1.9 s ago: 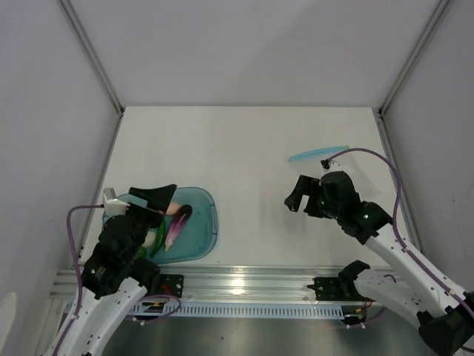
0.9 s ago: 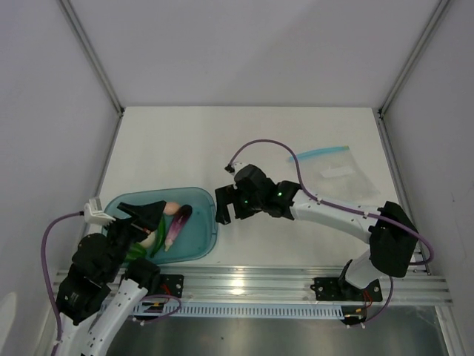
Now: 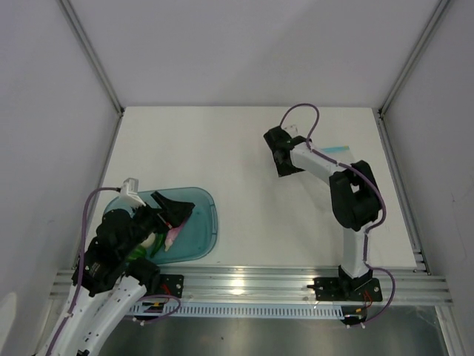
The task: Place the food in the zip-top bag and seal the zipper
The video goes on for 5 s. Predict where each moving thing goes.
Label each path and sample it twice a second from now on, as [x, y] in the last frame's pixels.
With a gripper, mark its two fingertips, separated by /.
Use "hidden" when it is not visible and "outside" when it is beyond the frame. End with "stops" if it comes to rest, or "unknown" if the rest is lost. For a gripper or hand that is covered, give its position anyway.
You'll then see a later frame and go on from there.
clear zip-top bag with blue zipper: [335, 177] [341, 178] [302, 184] [267, 196] [260, 207] [259, 209] [258, 209] [256, 208] [259, 201] [255, 206] [253, 209]
robot's left gripper: [176, 209]/[193, 203] [183, 206]/[199, 201] [187, 207]/[203, 202] [196, 213]/[209, 201] [216, 225]/[228, 209] [220, 219]/[230, 203] [227, 221]/[235, 208] [239, 208]/[240, 207] [240, 197]/[240, 197] [236, 203]/[236, 203] [233, 202]/[233, 202]
robot's right gripper: [293, 172]/[315, 166] [313, 170]/[316, 168] [292, 176]/[292, 176] [272, 216]/[272, 216] [266, 224]/[266, 224] [265, 225]/[265, 225] [265, 225]/[265, 225] [260, 226]/[260, 226] [245, 215]/[270, 204] [224, 195]/[250, 188] [233, 202]/[250, 198]

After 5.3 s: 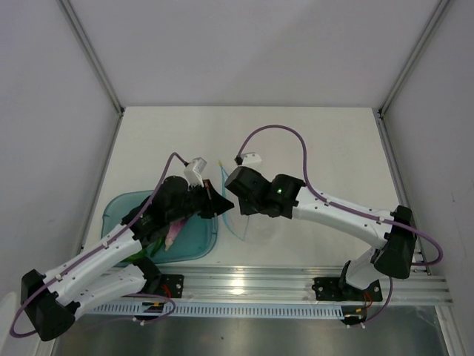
clear zip-top bag with blue zipper: [253, 209] [252, 214] [256, 211] [259, 208] [264, 209] [270, 211] [274, 212] stops
robot's left gripper: [233, 204]/[233, 204] [227, 213]/[227, 213] [226, 218]/[226, 218] [232, 217]/[233, 217] [223, 212]/[240, 214] [192, 209]/[215, 204] [168, 221]/[191, 209] [169, 215]/[194, 208] [171, 218]/[195, 212] [173, 223]/[194, 217] [179, 219]/[189, 216]
robot's right gripper: [243, 204]/[248, 203] [250, 213]/[250, 213] [272, 200]/[272, 200] [277, 201]/[277, 201] [271, 206]/[271, 206] [272, 212]/[272, 212] [278, 211]/[278, 211] stops

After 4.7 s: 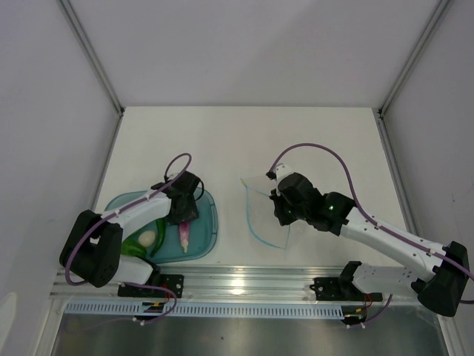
clear zip-top bag with blue zipper: [273, 213] [274, 213] [269, 210] [262, 212] [259, 210] [262, 207] [264, 204] [269, 202] stops
purple eggplant: [184, 227] [182, 217] [198, 189] [232, 181] [245, 185] [251, 200] [259, 213] [268, 220] [273, 222] stops
robot's left gripper: [178, 222]/[192, 218] [177, 211]/[187, 207] [196, 180]/[202, 181] [236, 173]/[241, 181] [248, 178]/[254, 185] [251, 185]/[257, 191] [238, 185]/[258, 194] [188, 187]/[211, 176] [159, 213]/[177, 192] [164, 224]/[173, 201] [166, 221]/[171, 199]
robot's right gripper: [275, 213]/[275, 213] [276, 214]/[276, 214] [267, 212]/[267, 212] [258, 216]/[258, 216] [254, 209]/[254, 209] [256, 204]/[256, 204] [263, 202]/[263, 202] [268, 200]/[268, 200] [272, 203]/[272, 203] stops

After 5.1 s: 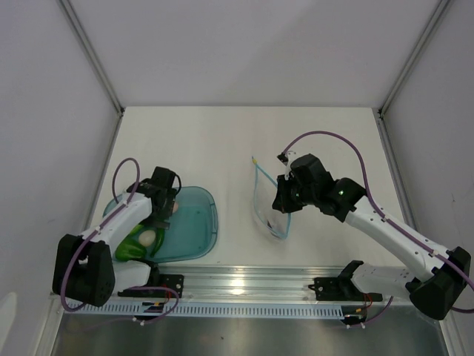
brown egg: [170, 208] [170, 208] [171, 212] [172, 213] [201, 200] [233, 186] [259, 192] [259, 213] [261, 220] stops
robot's left gripper: [167, 223]/[171, 200] [167, 224]/[169, 202] [167, 222]/[169, 206] [168, 220]/[169, 208] [177, 211]/[183, 199] [220, 178]/[228, 177] [264, 184]/[274, 191] [259, 181]/[277, 190] [244, 179]/[268, 189] [190, 176]/[213, 170] [155, 209]/[173, 188]

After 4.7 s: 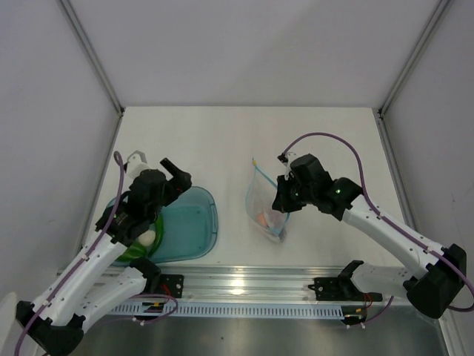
green chili pepper: [158, 237] [158, 237] [158, 237] [159, 235] [162, 234] [167, 232] [176, 229] [182, 227] [186, 218] [198, 209] [221, 195]
robot's left gripper: [167, 190]/[188, 174] [152, 219]/[168, 197] [148, 223]/[161, 200] [155, 224]/[168, 203] [157, 224]/[170, 205] [159, 222]/[167, 211] [162, 220]/[166, 215] [172, 215]/[175, 210] [177, 205]/[181, 201] [199, 201]/[202, 198] [224, 179]/[227, 180]
robot's right gripper: [273, 206]/[273, 206] [273, 209]/[273, 209] [274, 209]/[274, 209] [274, 209]/[274, 209] [274, 210]/[274, 210] [274, 210]/[274, 210] [274, 210]/[274, 210] [273, 211]/[273, 211] [273, 212]/[273, 212] [275, 214]/[275, 214] [276, 216]/[276, 216]

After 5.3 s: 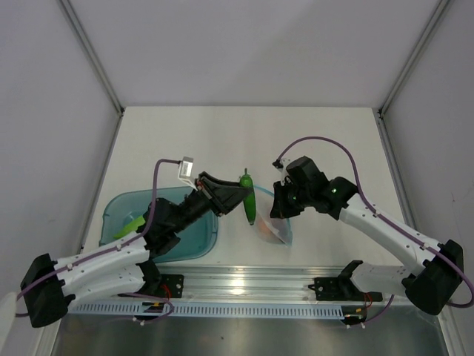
green chili pepper: [248, 197] [250, 193] [267, 206] [269, 211] [271, 215] [270, 221] [269, 227] stops
robot's left gripper: [250, 185]/[252, 188] [252, 181]/[252, 186] [272, 197]/[274, 204] [271, 207]/[273, 215] [272, 213]/[273, 221] [261, 194]/[266, 222] [228, 182]/[242, 199] [175, 194]/[193, 183] [150, 229]/[158, 204] [143, 239]/[144, 213] [148, 238]/[142, 214]

